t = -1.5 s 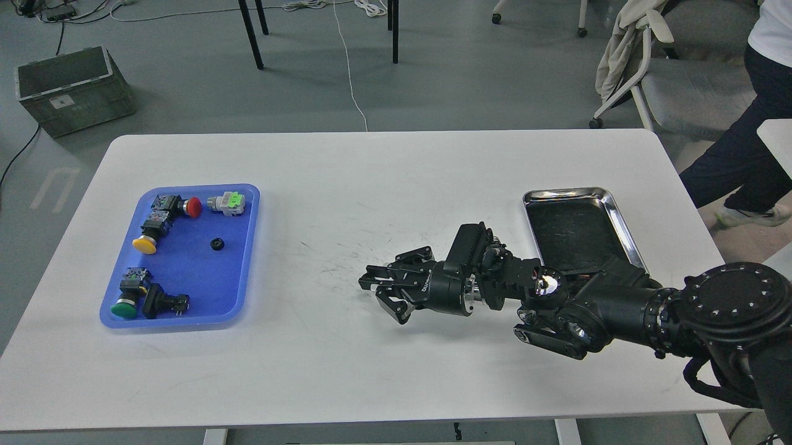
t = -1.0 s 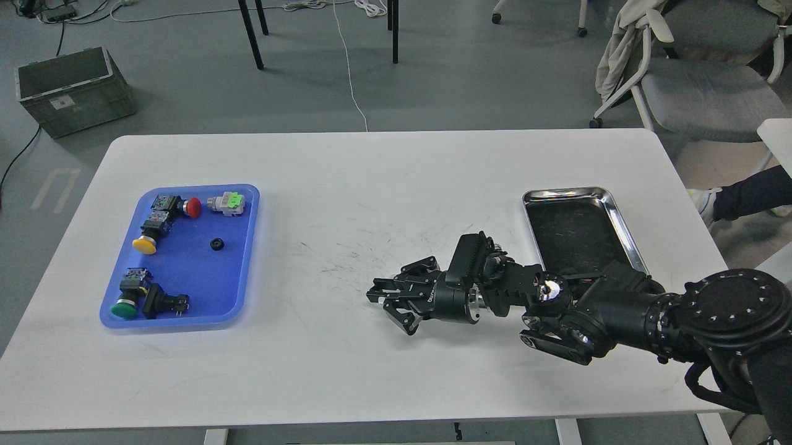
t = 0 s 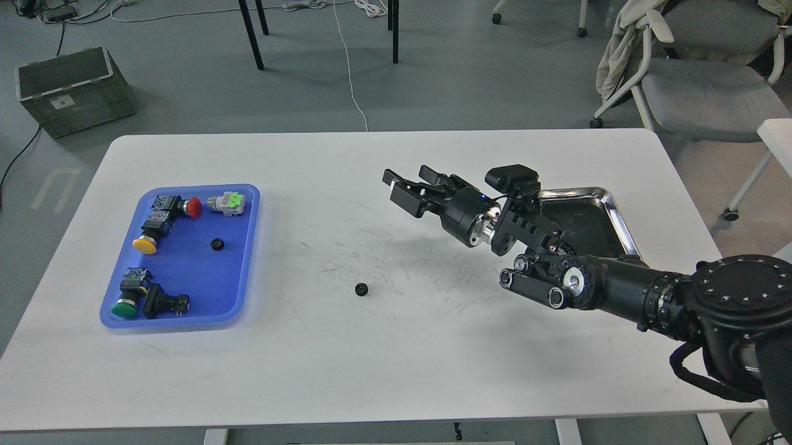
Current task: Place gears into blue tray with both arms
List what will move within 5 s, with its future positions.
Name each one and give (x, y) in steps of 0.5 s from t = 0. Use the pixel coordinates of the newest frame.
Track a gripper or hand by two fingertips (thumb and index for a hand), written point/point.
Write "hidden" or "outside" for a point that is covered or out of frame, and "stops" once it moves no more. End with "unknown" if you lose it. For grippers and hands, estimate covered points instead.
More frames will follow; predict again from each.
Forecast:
left robot hand: outside outside (139, 152)/(186, 151) (189, 212)/(223, 227) (253, 255)/(283, 287) (314, 252)/(336, 297) (350, 256)/(367, 300) (350, 267)/(365, 306) (354, 277)/(365, 305) (354, 276)/(364, 296) (353, 280)/(359, 292)
right robot hand: (421, 169)/(385, 174) (540, 147)/(520, 129) (659, 125)/(656, 83) (701, 119)/(710, 66) (684, 118)/(697, 65) (689, 103)/(707, 48) (696, 99)/(719, 44) (690, 112)/(713, 58) (688, 114)/(712, 60) (688, 119)/(711, 67) (690, 123)/(710, 72)
robot's left gripper: outside outside (144, 52)/(136, 87) (206, 220)/(174, 215) (281, 283)/(255, 255) (336, 298)/(318, 256) (369, 300)/(352, 259) (362, 312)/(349, 279) (364, 307)/(353, 282) (362, 300)/(356, 284) (355, 292)/(353, 286)
robot's right gripper: (387, 179)/(421, 174) (527, 62)/(545, 94) (675, 59)/(678, 102) (720, 74)/(712, 121) (704, 66)/(691, 115) (715, 49)/(698, 99) (735, 47)/(710, 97) (720, 59)/(696, 108) (719, 62)/(696, 110) (718, 67)/(696, 115) (717, 72)/(696, 119)

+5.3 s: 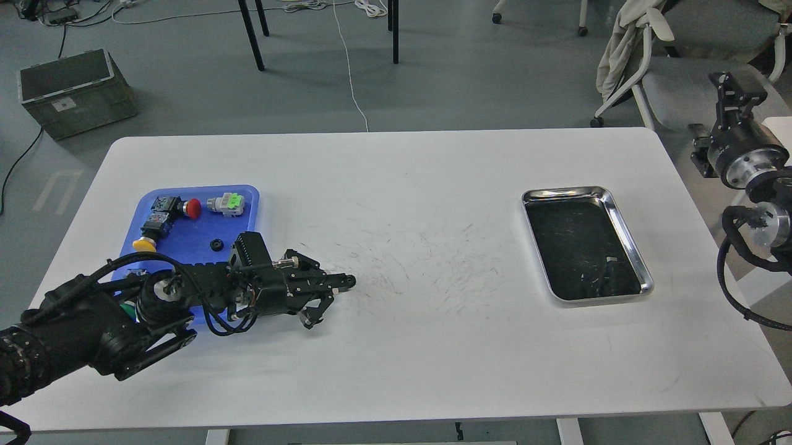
small black gear: (349, 282) (342, 278) (338, 276) (337, 273) (330, 272) (327, 273) (326, 273) (306, 257) (237, 245) (200, 245) (195, 264)
left robot hand: (345, 277)/(350, 287) (333, 270)/(342, 288) (335, 264)/(346, 286) (346, 264)/(352, 278) (340, 264)/(345, 276) (333, 262)/(340, 279) (329, 261)/(337, 279) (310, 248)/(316, 261) (241, 234)/(248, 247) (202, 233)/(211, 248) (195, 251)/(204, 264)
right robot hand: (691, 127)/(712, 75) (692, 129)/(712, 77) (694, 134)/(713, 80) (698, 148)/(714, 86) (698, 151)/(713, 89) (696, 147)/(712, 90) stops
robot's left gripper: (347, 288)/(345, 283) (336, 289)/(327, 270) (345, 288)/(336, 268) (355, 279)/(351, 269) (346, 279)/(340, 268) (343, 280)/(334, 261) (336, 279)/(331, 269) (317, 262)/(315, 258) (238, 238)/(235, 233) (206, 243)/(203, 239) (207, 264)/(200, 256)
robot's right gripper: (719, 77)/(698, 124) (721, 78)/(700, 125) (720, 81)/(699, 128) (721, 89)/(701, 135) (721, 89)/(701, 135) stops

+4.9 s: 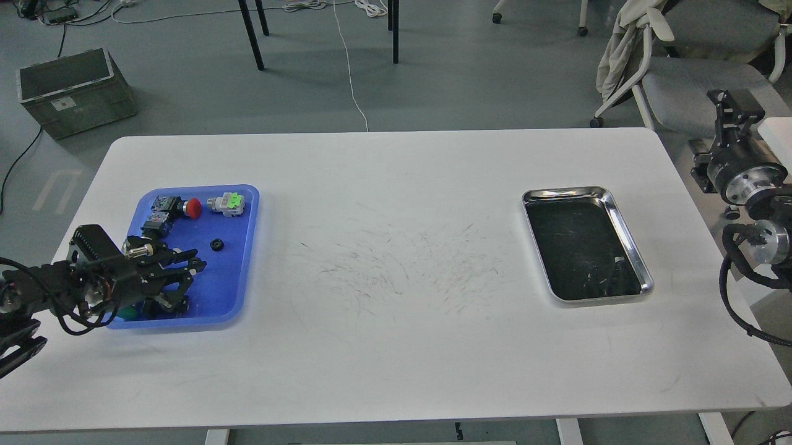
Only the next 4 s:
left robot hand: (197, 252)/(205, 265) (177, 241)/(193, 259) (146, 182)/(161, 184) (117, 102)/(126, 74) (124, 74)/(124, 23) (163, 71)/(147, 18) (182, 75)/(151, 20) (185, 80)/(147, 26) (188, 83)/(148, 28)
right robot hand: (692, 143)/(709, 93) (690, 143)/(707, 93) (690, 141)/(707, 89) (685, 124)/(705, 69) (668, 98)/(696, 42) (634, 94)/(666, 37) (624, 88)/(666, 33) (618, 89)/(664, 36) (615, 90)/(662, 37)
robot's left gripper: (206, 264)/(200, 257) (199, 267)/(184, 248) (164, 192)/(130, 183) (109, 48)/(94, 84) (127, 17)/(135, 64) (140, 16)/(163, 66) (146, 18)/(183, 68) (142, 29)/(181, 77) (147, 36)/(185, 83)
robot's right gripper: (717, 94)/(698, 139) (715, 94)/(696, 139) (718, 90)/(698, 136) (714, 81)/(693, 129) (709, 32)/(681, 85) (673, 37)/(640, 88) (672, 37)/(628, 86) (663, 42)/(620, 89) (669, 37)/(624, 84)

